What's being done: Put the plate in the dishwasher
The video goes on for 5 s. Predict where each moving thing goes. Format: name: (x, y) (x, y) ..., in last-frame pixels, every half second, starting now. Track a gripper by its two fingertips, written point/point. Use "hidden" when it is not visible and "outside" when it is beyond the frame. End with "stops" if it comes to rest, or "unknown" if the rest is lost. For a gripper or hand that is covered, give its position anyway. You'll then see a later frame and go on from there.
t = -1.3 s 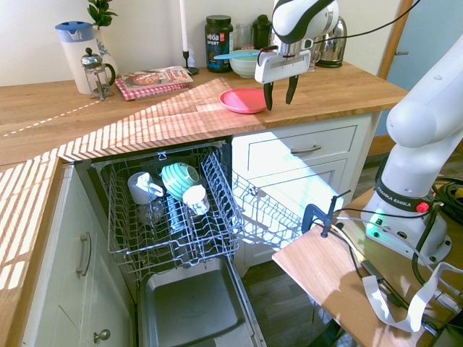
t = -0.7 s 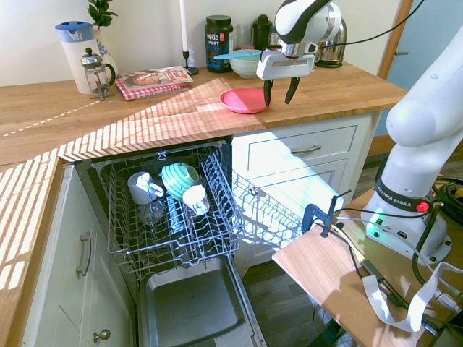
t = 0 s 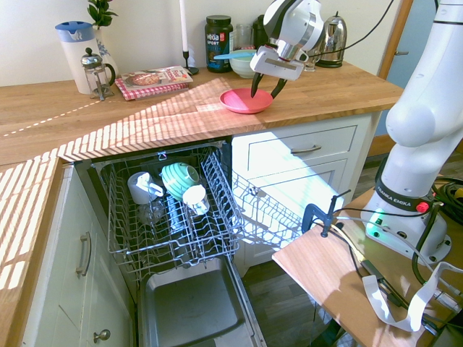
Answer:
pink plate: (246, 100) (244, 101) (243, 101) (240, 101) (228, 92) (194, 85) (177, 130) (159, 174) (155, 203) (160, 209) (154, 216)
robot gripper: (252, 97)/(272, 98) (251, 97)/(267, 96) (256, 100)/(265, 97) (257, 98)/(261, 96) (241, 80)/(244, 77) (203, 64)/(204, 61) (174, 111)/(174, 110) (145, 158)/(143, 159) (132, 192)/(130, 193) (136, 199)/(133, 202) (143, 194)/(129, 210)

